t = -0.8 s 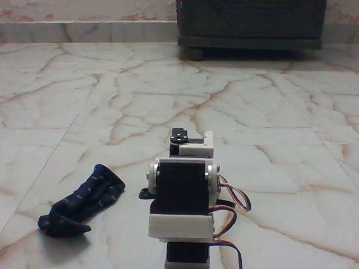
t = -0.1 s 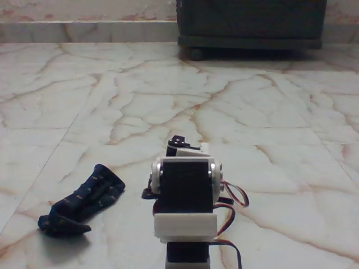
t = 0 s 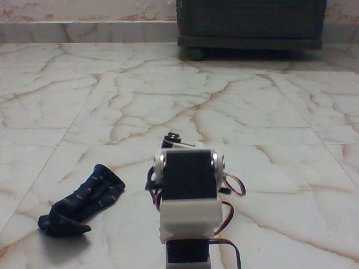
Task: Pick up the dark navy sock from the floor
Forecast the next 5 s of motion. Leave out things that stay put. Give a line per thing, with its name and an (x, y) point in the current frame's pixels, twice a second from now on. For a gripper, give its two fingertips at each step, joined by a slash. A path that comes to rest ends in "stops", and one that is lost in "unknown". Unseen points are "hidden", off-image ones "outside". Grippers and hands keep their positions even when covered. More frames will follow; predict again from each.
dark navy sock: (83, 202) (83, 202) (83, 202) (82, 205) (86, 208) (113, 197) (152, 183) (189, 173) (206, 158) (208, 151) (209, 151)
gripper: (185, 152)/(183, 151) (144, 187)/(143, 185) (97, 218)/(94, 215) (74, 236)/(71, 234) (78, 252)/(78, 252) (106, 217)/(106, 217) (173, 185)/(173, 185) (199, 176)/(199, 176) (201, 144)/(201, 144) stops

